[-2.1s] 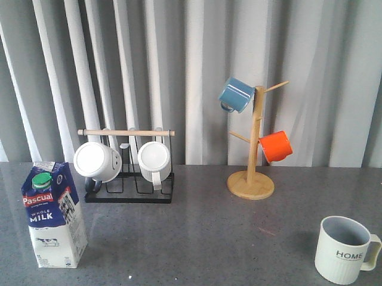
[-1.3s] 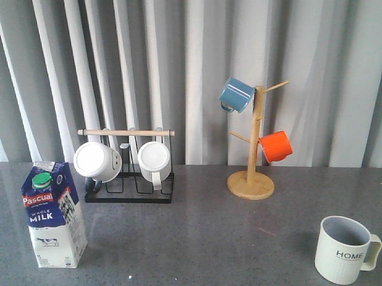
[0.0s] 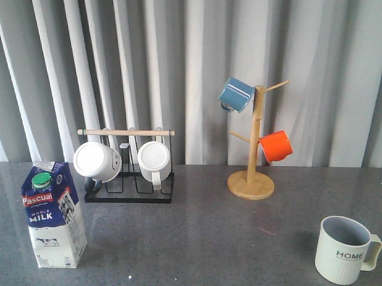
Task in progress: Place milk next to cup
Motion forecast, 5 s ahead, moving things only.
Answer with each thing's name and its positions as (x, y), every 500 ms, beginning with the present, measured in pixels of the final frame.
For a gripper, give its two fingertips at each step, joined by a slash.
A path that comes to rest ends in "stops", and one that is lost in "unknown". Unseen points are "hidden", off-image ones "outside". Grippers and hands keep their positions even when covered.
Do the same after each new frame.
white HOME mug: (346, 250) (346, 250) (346, 250) (346, 250) (346, 250) (346, 250) (346, 250) (346, 250) (346, 250) (350, 241) (259, 230)
robot's left gripper: outside outside outside/(6, 150) stops
robot's right gripper: outside outside outside outside outside outside outside outside (378, 254)/outside (376, 240)/(378, 241) (284, 227)/(286, 227)

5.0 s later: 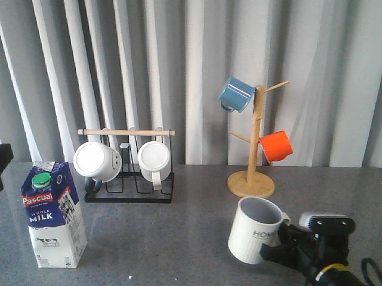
white HOME mug: (257, 230) (241, 233) (225, 236) (216, 238) stops
blue and white milk carton: (55, 215) (55, 215) (55, 215) (55, 215) (55, 215) (55, 215) (55, 215) (55, 215) (55, 215) (55, 215) (61, 209)
robot's left gripper: outside/(7, 151) outside/(7, 151) outside/(7, 152) outside/(7, 152) outside/(7, 152) outside/(7, 152) outside/(7, 152) outside/(40, 148) (31, 176)/(68, 173) (41, 183)/(67, 182) (45, 179)/(62, 178)
robot's right gripper: (282, 227)/(284, 227) (242, 224)/(244, 224) (238, 235)/(249, 234) (254, 212)/(269, 208) (334, 137)/(346, 135) (351, 137)/(351, 137) stops

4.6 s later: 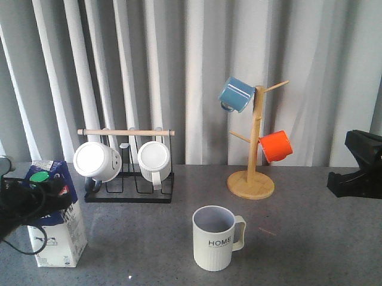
blue and white milk carton: (55, 214) (62, 208) (81, 199) (138, 189) (164, 213) stops
robot's left gripper: (44, 181)/(64, 180) (45, 179)/(62, 178) (68, 168)/(86, 167) (131, 161)/(149, 159) (157, 178)/(175, 178) (158, 184)/(176, 183) (158, 184)/(176, 184) (154, 186)/(183, 187) (143, 149)/(178, 150) (126, 105)/(126, 105) (220, 79)/(220, 79)

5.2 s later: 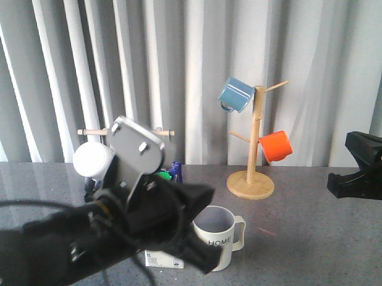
robot's left gripper: (210, 186)/(210, 186) (14, 254)/(14, 254) outside outside outside outside stops
robot's right gripper: (350, 139)/(350, 139) (350, 139)/(350, 139) (350, 139)/(350, 139) (350, 140)/(350, 140) (350, 140)/(350, 140) (350, 140)/(350, 140) (350, 140)/(350, 140) (359, 157)/(359, 157) outside outside outside

